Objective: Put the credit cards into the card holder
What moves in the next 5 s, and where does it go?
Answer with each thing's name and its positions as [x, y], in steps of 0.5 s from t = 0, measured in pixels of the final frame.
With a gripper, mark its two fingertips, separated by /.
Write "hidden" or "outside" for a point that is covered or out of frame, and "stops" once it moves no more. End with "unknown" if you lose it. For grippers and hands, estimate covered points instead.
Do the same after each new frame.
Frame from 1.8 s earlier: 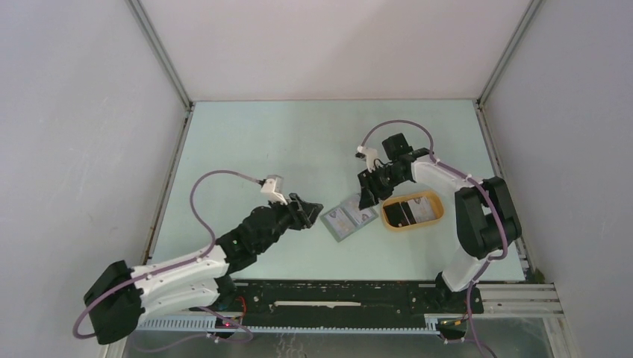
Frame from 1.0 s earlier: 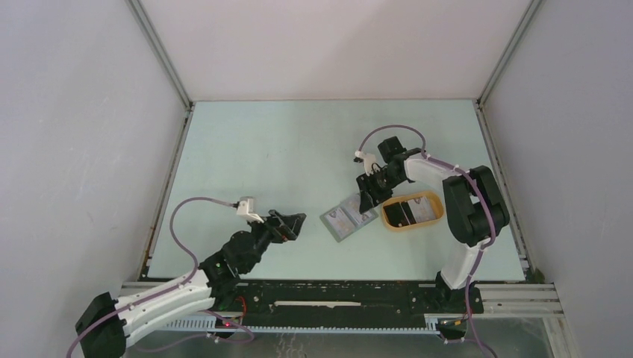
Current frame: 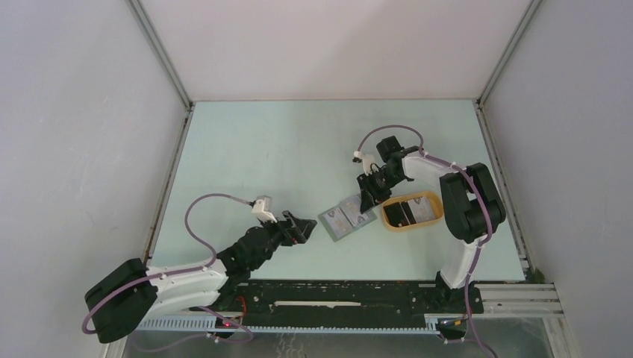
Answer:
robot's left gripper: [296, 222]/[314, 220] [299, 224]/[316, 222] [304, 226]/[320, 225] [308, 226]/[323, 225] [318, 225]/[328, 223] [324, 221]/[333, 219] stops
robot's right gripper: [361, 212]/[365, 210] [359, 212]/[362, 211] [357, 210]/[359, 209] [354, 211]/[355, 211] [351, 215]/[352, 215] stops

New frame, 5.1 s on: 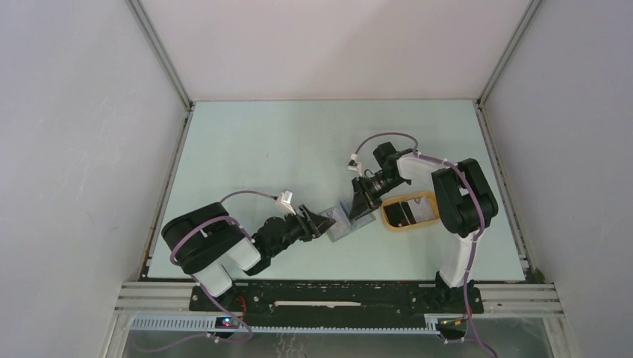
robot's left gripper: [325, 221]/[334, 219] [325, 221]/[334, 219] [326, 219]/[334, 217] [323, 214]/[331, 213] [296, 187]/[317, 193] [305, 197]/[324, 205] [308, 202]/[326, 209] stops
robot's right gripper: [349, 219]/[352, 219] [349, 220]/[352, 220] [358, 216]/[361, 216] [374, 191]/[379, 187] [395, 179]/[411, 168] [399, 195]/[411, 195] [395, 207]/[405, 207] [393, 209]/[401, 210] [391, 206]/[398, 208] [391, 206]/[395, 208] [390, 210]/[393, 211]

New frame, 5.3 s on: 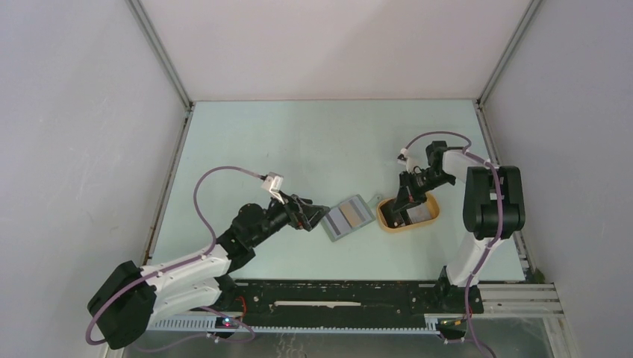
black credit card: [392, 213] [396, 205] stops
robot's left gripper: [313, 201]/[328, 208] [327, 206]/[339, 213] [364, 195]/[372, 198] [381, 194]/[387, 194] [389, 195]/[394, 196] [396, 196]/[396, 196] stops
robot's right gripper: [394, 211]/[394, 211] [403, 199]/[403, 199] [402, 195]/[402, 195] [401, 194]/[401, 194] [401, 194]/[401, 194] [402, 195]/[402, 195] [403, 195]/[406, 194] [398, 197]/[401, 196] stops

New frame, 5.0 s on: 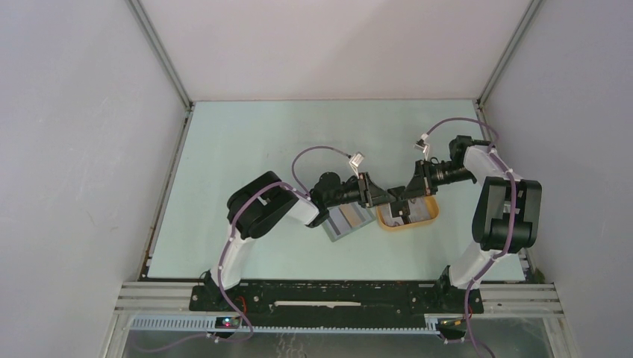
robot's left gripper: [394, 199]/[396, 199] [395, 198]/[395, 198] [394, 197]/[394, 197] [393, 198]/[393, 198] [384, 199]/[387, 199] [378, 193]/[382, 195] [376, 196]/[380, 201] [383, 196]/[385, 200] [386, 198]/[387, 201] stops

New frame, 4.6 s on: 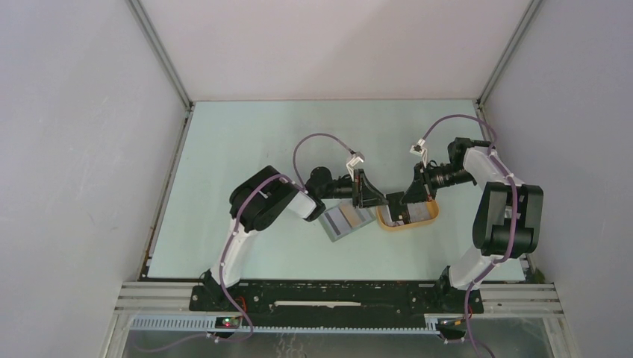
black credit card: [397, 206] [398, 206] [398, 206] [398, 205] [398, 206] [401, 204] [408, 200] [414, 196] [410, 195] [380, 203] [352, 210]
robot's left gripper: [389, 200]/[389, 202] [390, 201]/[390, 202] [389, 203]/[389, 203] [389, 201]/[389, 201] [388, 200]/[388, 200] [387, 198]/[387, 198] [386, 196]/[386, 196] [390, 200]/[391, 201] [375, 186]/[380, 189] [329, 198]/[339, 204] [280, 203]/[300, 209]
robot's right gripper: [401, 201]/[401, 201] [402, 201]/[402, 201] [402, 201]/[402, 201] [402, 200]/[402, 200] [403, 201]/[403, 201] [406, 201]/[406, 201] [413, 196]/[413, 196] [420, 192]/[420, 192] [419, 190]/[419, 190] [384, 198]/[384, 198] [355, 205]/[355, 205]

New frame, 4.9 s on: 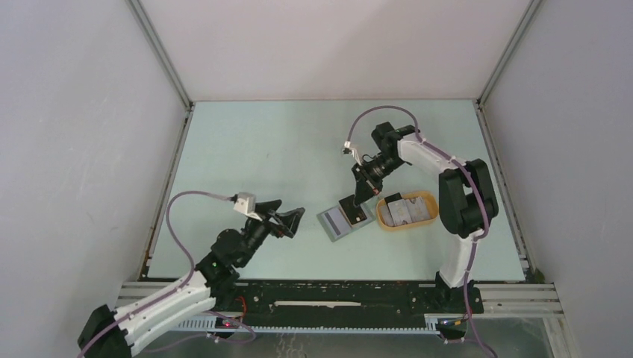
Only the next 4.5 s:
robot's left gripper: [282, 201]/[303, 208] [285, 210]/[302, 213] [296, 224]/[308, 225] [306, 228]/[316, 227] [319, 221]/[327, 221] [329, 223]/[333, 222] stops

